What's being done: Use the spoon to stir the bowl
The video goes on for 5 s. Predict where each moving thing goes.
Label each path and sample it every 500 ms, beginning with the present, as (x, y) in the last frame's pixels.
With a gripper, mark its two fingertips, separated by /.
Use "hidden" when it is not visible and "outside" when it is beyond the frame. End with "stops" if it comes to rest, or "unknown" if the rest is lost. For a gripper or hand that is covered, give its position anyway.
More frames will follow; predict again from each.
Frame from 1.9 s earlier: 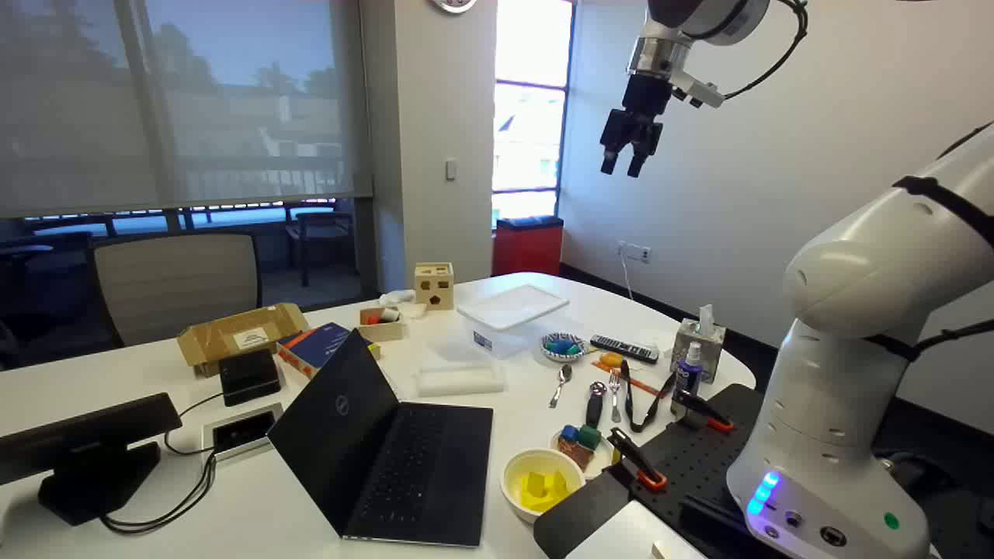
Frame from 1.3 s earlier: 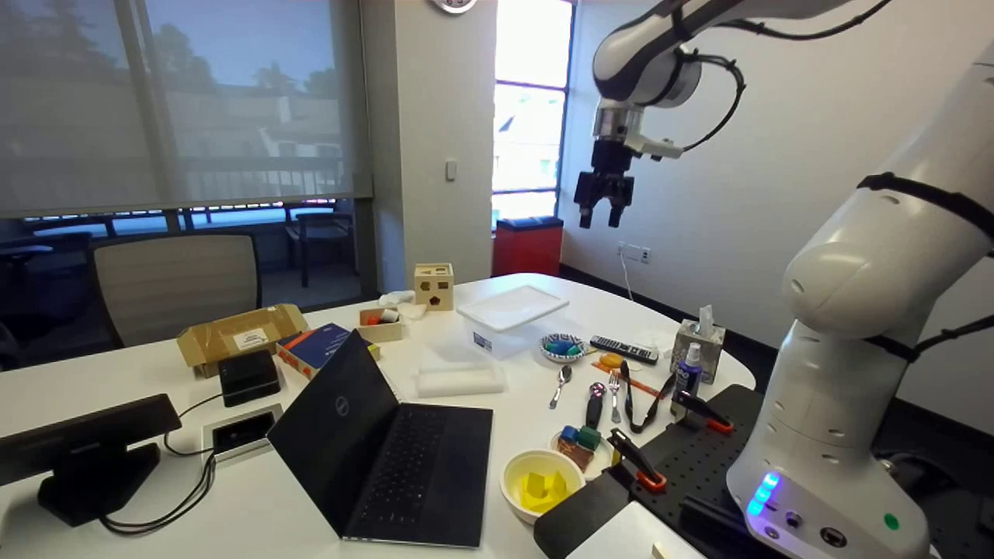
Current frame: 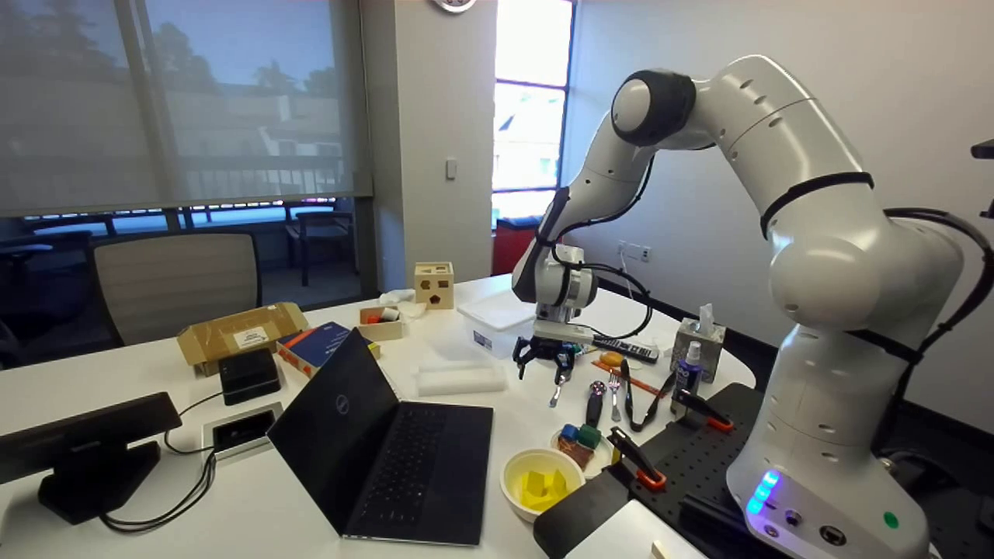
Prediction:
metal spoon: (561, 385) (561, 385) (561, 385) (551, 383) (545, 382) (546, 381) (548, 380) (548, 380) (548, 380) (547, 380) (536, 374)
gripper: (556, 383)/(523, 379) (563, 391)/(530, 385) (567, 396)/(534, 391) (558, 400)/(538, 397) (547, 397)/(542, 396) (545, 396)/(545, 396) (554, 388)/(540, 385) (568, 384)/(538, 379) (554, 387)/(540, 385) (549, 387)/(545, 387) (536, 382)/(533, 381)

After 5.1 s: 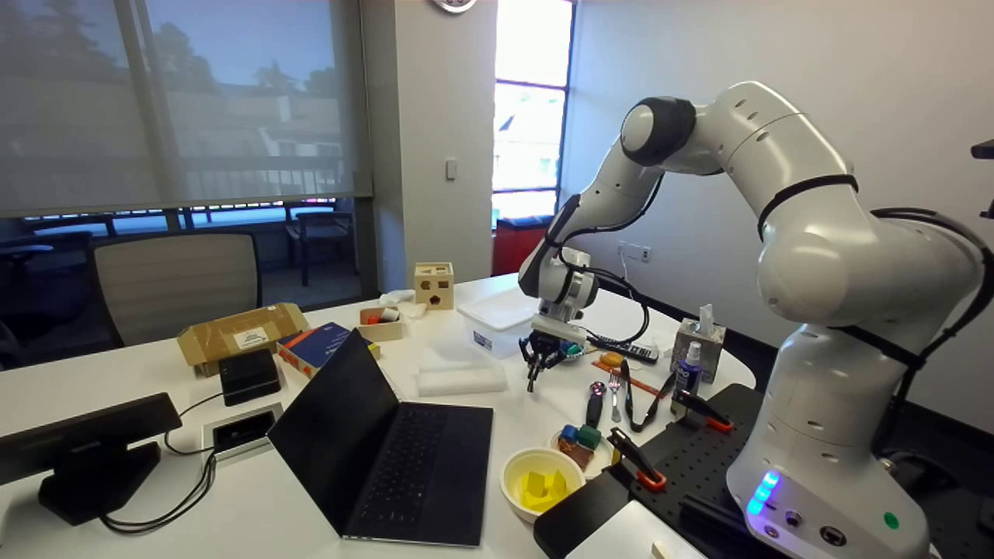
metal spoon: (534, 373) (553, 336) (557, 328) (557, 329) (555, 334) (555, 340) (559, 344) (565, 342) stops
gripper: (535, 379)/(532, 378) (553, 349)/(550, 347) (554, 335)/(552, 333) (553, 339)/(551, 336) (551, 344)/(549, 341) (546, 349)/(544, 346) (552, 358)/(550, 356) (560, 355)/(559, 352) (561, 346)/(559, 344) stops

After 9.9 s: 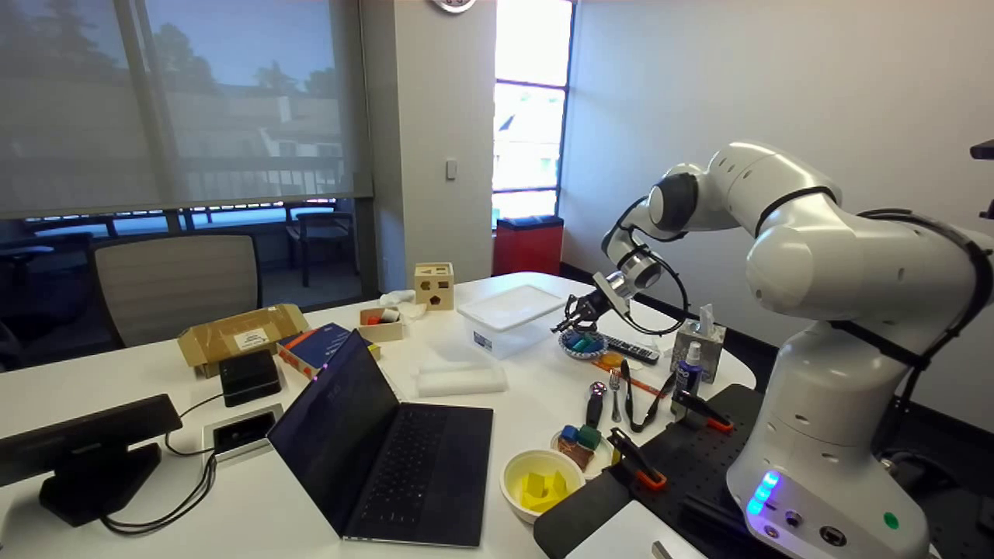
metal spoon: (565, 323) (562, 329) (563, 334) (568, 333) (566, 324) (552, 319) (548, 338) (555, 356) (557, 365) (560, 374) (561, 379)
gripper: (561, 333)/(559, 330) (552, 333)/(551, 330) (555, 344)/(554, 341) (562, 344)/(562, 341) (561, 330)/(560, 327) (543, 328)/(541, 326) (544, 352)/(541, 351) (560, 368)/(557, 367) (565, 379)/(562, 378) stops

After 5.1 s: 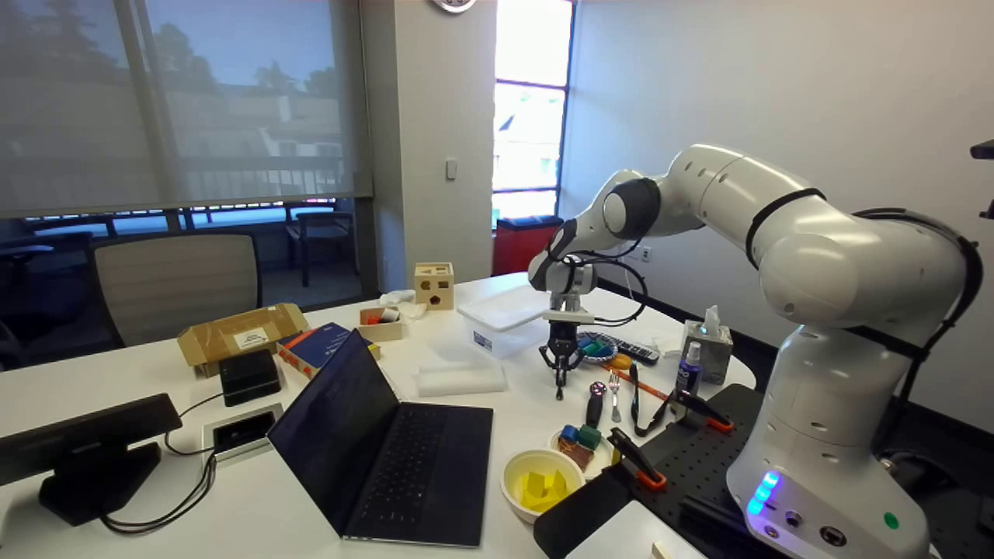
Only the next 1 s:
gripper: (564, 385)/(558, 385) (571, 382)/(548, 380) (560, 350)/(529, 347)

